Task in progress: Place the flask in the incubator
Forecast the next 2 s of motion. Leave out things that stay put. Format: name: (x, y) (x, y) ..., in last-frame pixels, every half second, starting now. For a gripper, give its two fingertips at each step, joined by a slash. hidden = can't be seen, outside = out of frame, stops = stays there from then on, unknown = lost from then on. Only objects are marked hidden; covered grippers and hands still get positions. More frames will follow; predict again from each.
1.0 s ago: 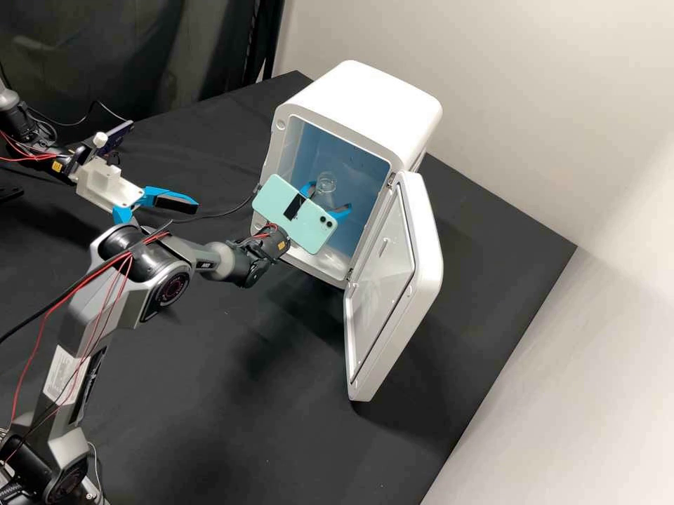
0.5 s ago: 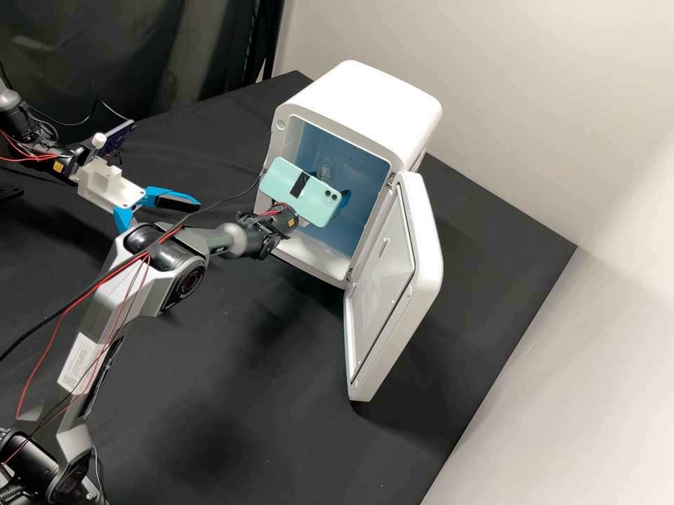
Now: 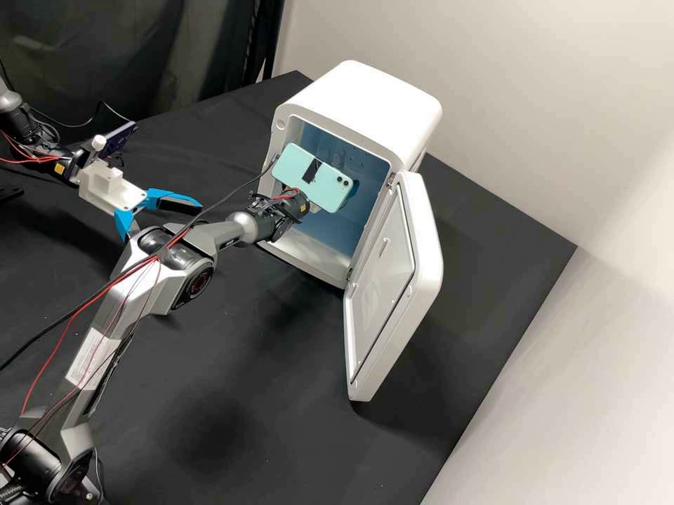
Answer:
clear glass flask: (327, 177) (325, 182) (323, 187) (317, 197) (314, 204)
right gripper: (320, 168)/(355, 186) (318, 173)/(352, 191) (316, 178)/(350, 196) (310, 187)/(343, 206) (307, 193)/(340, 212)

